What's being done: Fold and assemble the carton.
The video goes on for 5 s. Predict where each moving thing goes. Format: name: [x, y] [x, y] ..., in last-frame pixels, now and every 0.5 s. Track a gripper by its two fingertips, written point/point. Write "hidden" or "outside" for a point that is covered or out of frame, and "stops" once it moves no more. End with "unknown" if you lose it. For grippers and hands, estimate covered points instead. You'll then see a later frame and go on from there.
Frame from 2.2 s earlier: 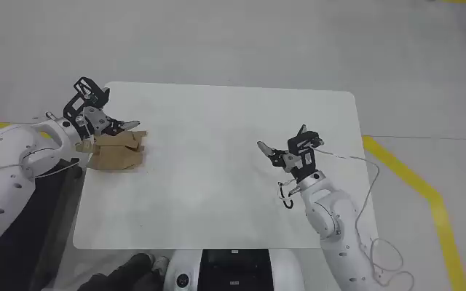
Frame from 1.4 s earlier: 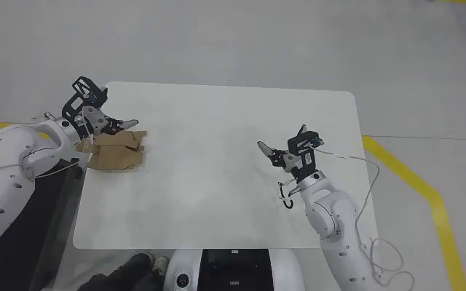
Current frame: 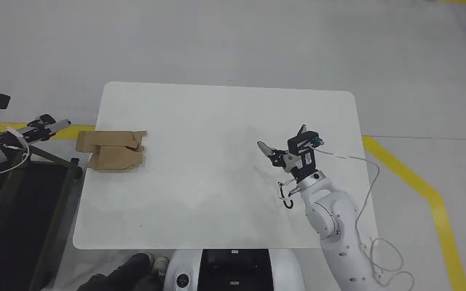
brown cardboard carton: [114, 149] [114, 149] [114, 149] [114, 149] [114, 148] [114, 131] [123, 117] [158, 123] [192, 137] [205, 137] [205, 136]
robot's left gripper: [54, 121]/[69, 123] [55, 129]/[71, 128] [62, 147]/[79, 138] [69, 150]/[83, 134] [79, 142]/[80, 140] [74, 123]/[74, 123] [71, 94]/[71, 94] [118, 93]/[118, 93] [162, 102]/[162, 102] [176, 100]/[175, 100] [175, 100]/[175, 100]

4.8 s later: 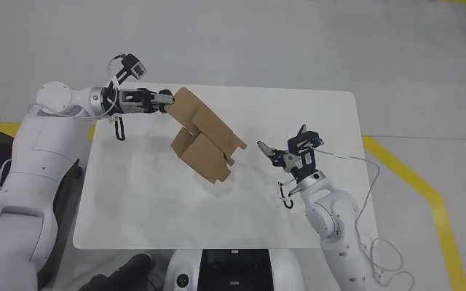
robot's right gripper: [257, 145]/[297, 128] [257, 145]/[297, 128] [256, 145]/[297, 128] [266, 148]/[279, 142] [252, 160]/[246, 165] [249, 160]/[240, 165] [239, 160]/[224, 167] [241, 161]/[218, 167] [246, 164]/[223, 167] [251, 169]/[223, 171] [259, 172]/[227, 171]

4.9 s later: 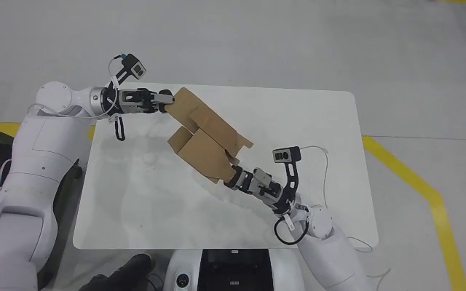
brown cardboard carton: [208, 137] [208, 136] [208, 135] [208, 136] [208, 137] [206, 137] [207, 137] [210, 138] [214, 139] [218, 140] [221, 140]
robot's left gripper: [175, 100]/[175, 100] [175, 100]/[175, 100] [175, 100]/[175, 100] [175, 100]/[175, 100] [175, 100]/[175, 100] [175, 100]/[175, 100] [175, 100]/[175, 100] [175, 100]/[175, 100] [175, 108]/[164, 91] stops
robot's right gripper: [257, 172]/[225, 172] [269, 169]/[229, 167] [274, 169]/[229, 165] [262, 179]/[225, 171] [263, 178]/[226, 172] [249, 167]/[223, 169] [224, 167]/[217, 170] [221, 166]/[221, 166] [231, 162]/[231, 162] [232, 166]/[232, 166] [236, 150]/[236, 151]

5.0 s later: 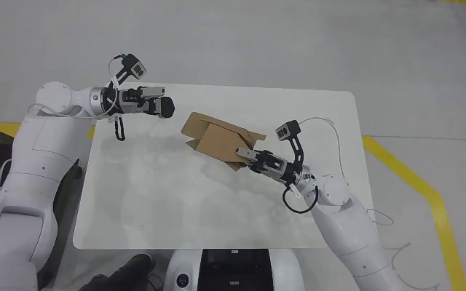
brown cardboard carton: [221, 140] [217, 143] [216, 144] [221, 141] [221, 141] [215, 144] [209, 146] [208, 146] stops
robot's left gripper: [174, 108]/[162, 90] [179, 115]/[160, 90] [192, 131]/[173, 99] [196, 139]/[179, 109] [197, 143]/[179, 110] [199, 139]/[176, 100] [204, 149]/[185, 110] [203, 150]/[185, 113] [204, 145]/[200, 134] [204, 146]/[202, 141] [202, 143]/[202, 142]
robot's right gripper: [236, 150]/[236, 151] [233, 153]/[232, 153] [234, 151]/[233, 152] [235, 148]/[234, 148] [236, 148]/[236, 148] [227, 155]/[227, 155] [225, 153]/[225, 153] [226, 153]/[225, 153] [225, 152]/[225, 152] [223, 151]/[223, 151] [231, 144]/[222, 152]

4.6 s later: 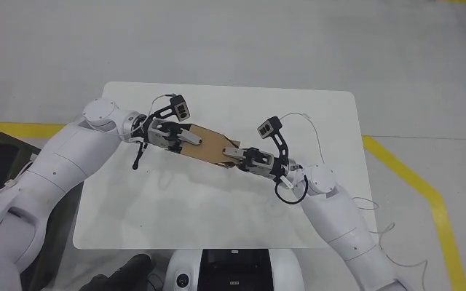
brown cardboard carton: [204, 145] [204, 146] [204, 148] [204, 146] [203, 144] [203, 142] [205, 143] [206, 146] [207, 156] [205, 163] [201, 163]
robot's left gripper: [203, 146]/[202, 141] [201, 142]/[201, 141] [201, 149]/[201, 148] [202, 147]/[202, 147] [205, 146]/[205, 145] [202, 142]/[202, 142] [204, 141]/[203, 141] [204, 146]/[204, 146] [205, 158]/[205, 157] stops
robot's right gripper: [223, 151]/[223, 151] [237, 142]/[223, 153] [254, 138]/[229, 151] [252, 138]/[223, 150] [232, 137]/[207, 151] [249, 134]/[219, 146] [257, 135]/[226, 148] [260, 129]/[230, 143] [261, 127]/[232, 140] [253, 128]/[226, 141] [255, 126]/[226, 140]

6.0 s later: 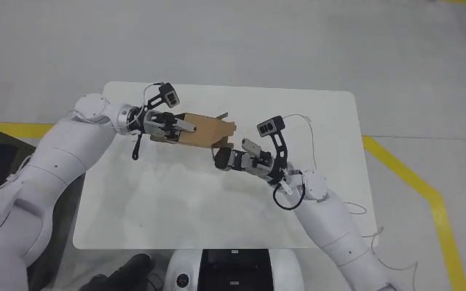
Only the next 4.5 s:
brown cardboard carton: [198, 131] [202, 129] [199, 129] [199, 126] [199, 124] [196, 123] [200, 132] [204, 138] [206, 141] [216, 155]
robot's left gripper: [197, 130]/[197, 130] [200, 131]/[200, 131] [199, 130]/[199, 130] [198, 124]/[197, 124] [197, 124]/[197, 124] [197, 124]/[197, 123] [198, 139]/[198, 139] [201, 140]/[201, 140] [202, 140]/[202, 140] [208, 153]/[208, 152]
robot's right gripper: [246, 142]/[215, 155] [231, 148]/[203, 160] [243, 154]/[214, 160] [268, 147]/[248, 157] [268, 147]/[248, 157] [260, 147]/[247, 157] [264, 148]/[253, 160] [267, 149]/[255, 160] [269, 147]/[256, 157] [294, 154]/[278, 161]

